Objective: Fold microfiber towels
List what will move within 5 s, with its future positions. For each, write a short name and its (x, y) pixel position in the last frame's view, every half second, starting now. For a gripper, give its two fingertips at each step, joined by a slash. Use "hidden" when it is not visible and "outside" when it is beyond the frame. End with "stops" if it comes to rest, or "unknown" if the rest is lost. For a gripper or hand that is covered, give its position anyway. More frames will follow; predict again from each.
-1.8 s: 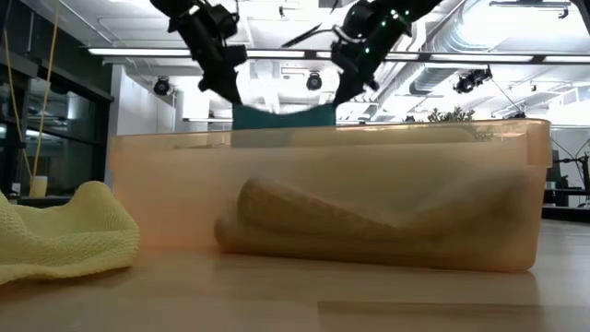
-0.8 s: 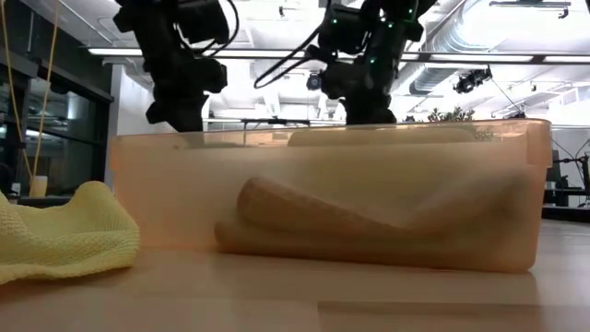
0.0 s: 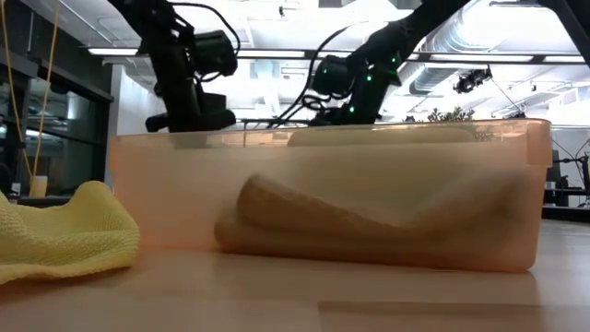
robot's left gripper: (201, 165)/(201, 165) (203, 181)/(203, 182) (199, 180)/(199, 181) (199, 177)/(203, 179) (214, 154)/(221, 156) (188, 178)/(186, 181) (183, 213)/(180, 216) (183, 212)/(181, 214) (178, 214)/(177, 216) (169, 192)/(169, 192) (185, 192)/(185, 192)
robot's right gripper: (335, 181)/(335, 181) (338, 190)/(338, 190) (333, 187)/(334, 187) (329, 184)/(336, 185) (317, 170)/(332, 177) (326, 171)/(332, 178) (320, 171)/(323, 176) (330, 211)/(325, 206) (341, 217)/(340, 217) (355, 195)/(355, 195) (340, 190)/(340, 190)

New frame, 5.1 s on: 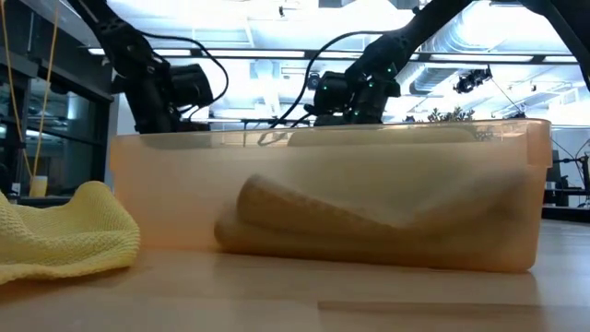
robot's left gripper: (183, 200)/(183, 200) (196, 197)/(196, 197) (197, 179)/(203, 180) (204, 175)/(208, 171) (202, 193)/(205, 191) (200, 213)/(203, 212) (210, 209)/(213, 208) (213, 210)/(216, 208) (216, 204)/(219, 201) (226, 176)/(227, 175) (241, 203)/(241, 203)
robot's right gripper: (339, 190)/(339, 190) (338, 192)/(339, 193) (337, 184)/(351, 188) (344, 193)/(364, 204) (336, 195)/(357, 208) (337, 197)/(359, 209) (337, 197)/(359, 209) (332, 209)/(354, 221) (346, 213)/(354, 218) (401, 196)/(402, 196) (388, 179)/(388, 179)

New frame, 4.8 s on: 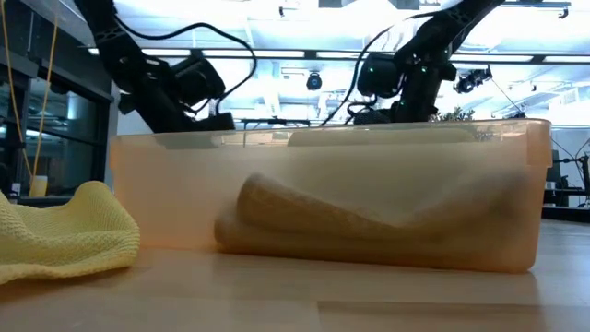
robot's left gripper: (229, 200)/(229, 200) (253, 208)/(253, 208) (256, 207)/(256, 207) (256, 207)/(256, 207) (256, 206)/(256, 206) (243, 176)/(243, 176) (275, 153)/(275, 153) (270, 189)/(270, 189) (261, 189)/(261, 189) (251, 167)/(251, 167) (245, 190)/(245, 190)
robot's right gripper: (390, 187)/(390, 187) (371, 162)/(371, 162) (332, 157)/(332, 157) (295, 167)/(295, 168) (274, 139)/(286, 155) (289, 128)/(304, 146) (329, 160)/(334, 165) (312, 190)/(312, 190) (319, 205)/(319, 205) (340, 166)/(340, 167) (336, 189)/(360, 203)

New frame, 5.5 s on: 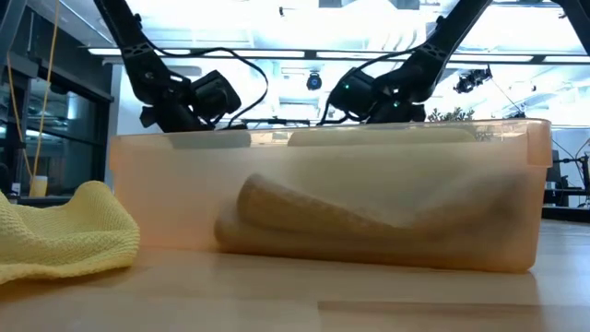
teal microfiber towel: hidden hidden (279, 111) (272, 6) (240, 131) (231, 157) (223, 182) (221, 187) stops
folded yellow towel: (383, 172) (383, 172) (383, 172) (383, 172) (383, 172) (377, 172) (371, 173) stops
folded brownish towel: (366, 224) (366, 224) (366, 224) (366, 224) (366, 224) (360, 224) (354, 223) stops
robot's left gripper: (245, 209)/(245, 209) (251, 203)/(251, 203) (227, 93)/(227, 93) (216, 84)/(216, 84) (215, 86)/(215, 86) (215, 86)/(215, 86) (214, 87)/(214, 87) (214, 91)/(214, 91) (217, 105)/(217, 105) stops
robot's right gripper: (313, 204)/(339, 222) (328, 210)/(330, 211) (297, 98)/(297, 98) outside (265, 91)/(265, 91) (258, 173)/(259, 175) (274, 158)/(280, 175) (303, 128)/(299, 140) (265, 156)/(265, 156) (265, 150)/(265, 150) (351, 123)/(351, 123)

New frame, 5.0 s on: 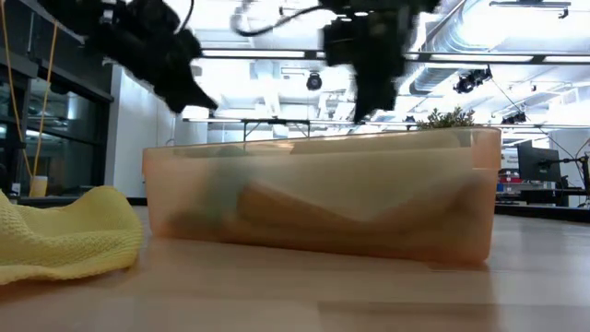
teal microfiber towel: (221, 191) (221, 191) (222, 191) (243, 190) (267, 188) (271, 192) (271, 192) (271, 192) (271, 192) hidden hidden
loose yellow microfiber towel: (65, 237) (65, 237) (65, 237) (65, 237) (65, 237) (65, 237) (65, 237) (65, 237) (65, 237) (99, 222) (156, 196)
folded yellow towel: (370, 173) (370, 173) (364, 175) (353, 177) (340, 174) (337, 184) stops
folded brownish towel: (353, 223) (353, 223) (353, 221) (345, 214) (342, 205) stops
robot's left gripper: (218, 104)/(218, 104) (182, 162)/(182, 162) (206, 182)/(206, 182) (242, 194)/(242, 194) (242, 190)/(242, 190) (242, 180)/(242, 180) (239, 135)/(239, 135) (188, 95)/(186, 91) (163, 139)/(142, 109) (138, 214)/(109, 185) (134, 193)/(129, 187)
robot's right gripper: (351, 123)/(351, 123) (569, 106)/(569, 106) (469, 184)/(469, 184) (421, 187)/(421, 187) (383, 177)/(383, 177) (376, 167)/(376, 167) (347, 138)/(347, 138) (335, 123)/(335, 123) stops

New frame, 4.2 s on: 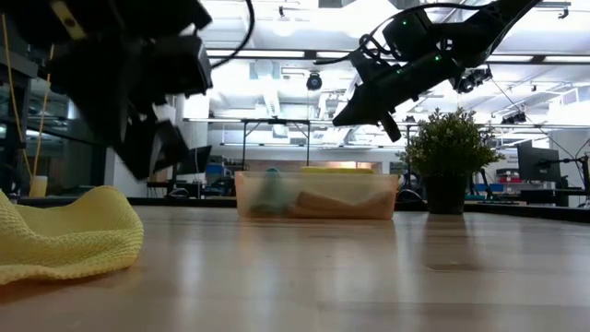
loose yellow microfiber towel: (65, 237) (122, 211) (179, 186) (206, 174) (187, 181) (138, 197) (138, 198) (137, 199) (137, 199) (136, 199) (165, 184)
robot's left gripper: (148, 173)/(123, 142) (107, 235)/(70, 202) (207, 124)/(207, 123) (224, 30)/(224, 30) (136, 131)/(136, 131) outside outside outside outside outside outside
robot's right gripper: (334, 123)/(334, 123) (335, 125)/(335, 125) (331, 119)/(331, 119) (319, 90)/(319, 90) (325, 95)/(325, 104) (329, 167)/(327, 171) (287, 197)/(287, 196) (280, 199)/(283, 198) (273, 212)/(277, 210) (267, 209)/(271, 209) (278, 209)/(278, 210)

